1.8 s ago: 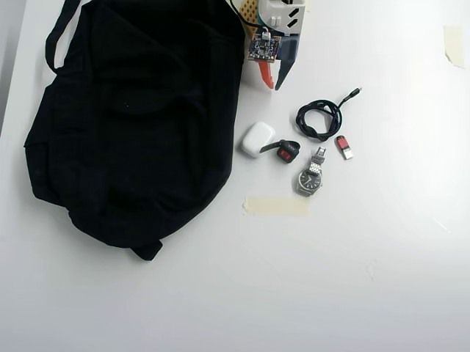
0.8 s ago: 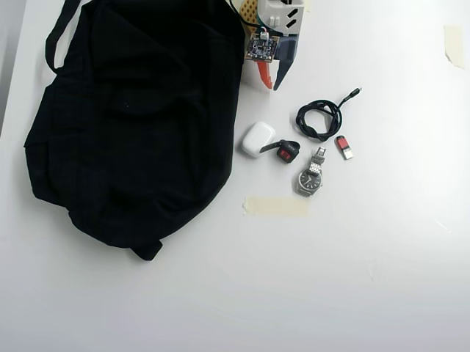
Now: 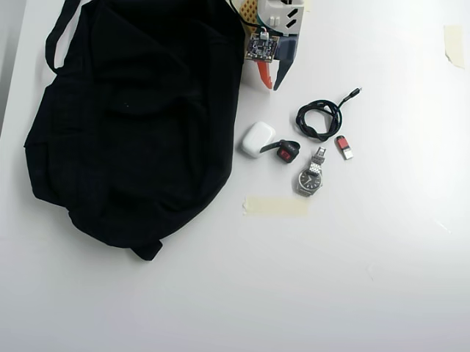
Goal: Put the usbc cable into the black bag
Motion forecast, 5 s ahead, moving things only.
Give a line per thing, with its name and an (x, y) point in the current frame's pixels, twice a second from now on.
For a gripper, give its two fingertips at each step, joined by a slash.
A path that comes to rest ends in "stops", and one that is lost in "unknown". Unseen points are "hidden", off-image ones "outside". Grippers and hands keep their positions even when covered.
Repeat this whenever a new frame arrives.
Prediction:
orange and blue gripper: (271, 89)/(275, 90) (271, 89)/(275, 90) (271, 89)/(275, 90) (271, 89)/(275, 90) (271, 89)/(275, 90) (271, 89)/(275, 90) (271, 89)/(275, 90) (271, 89)/(275, 90) (270, 89)/(274, 90) (271, 100)/(275, 103) (281, 98)/(286, 100)

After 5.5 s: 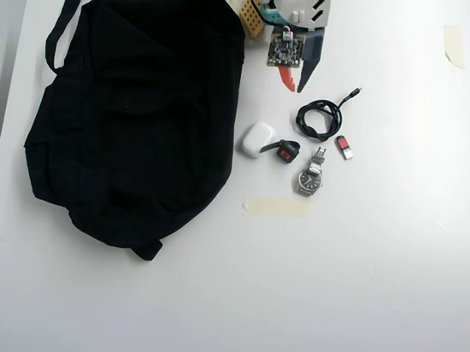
coiled black USB-C cable: (322, 119) (322, 119) (322, 119) (322, 119) (323, 119) (332, 123) (341, 131) (334, 130) (325, 117) (283, 93) (207, 90)
red and silver USB stick: (344, 147) (344, 147) (344, 147) (344, 147) (344, 147) (349, 152) (356, 159) stops
orange and blue gripper: (294, 91)/(299, 92) (324, 98)/(328, 100) (308, 95)/(328, 107) (295, 95)/(328, 114) (292, 107)/(328, 121) (303, 113)/(328, 122) (321, 121)/(326, 124) (316, 117)/(321, 120) (308, 102)/(313, 104) (262, 84)/(267, 87) (186, 76)/(193, 81)

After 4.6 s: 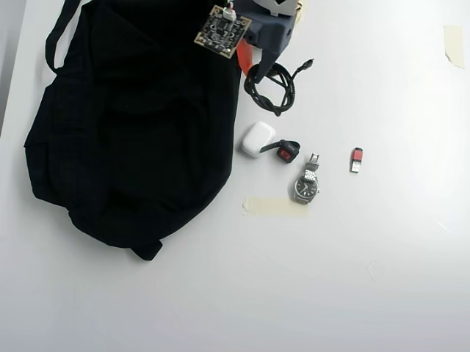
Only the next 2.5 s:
coiled black USB-C cable: (272, 88) (190, 90) (162, 88) (140, 86) stops
orange and blue gripper: (250, 80)/(256, 83) (170, 76)/(177, 81) (188, 84)/(194, 88) (241, 88)/(247, 91) (283, 96)/(289, 98) (278, 100)/(283, 102)

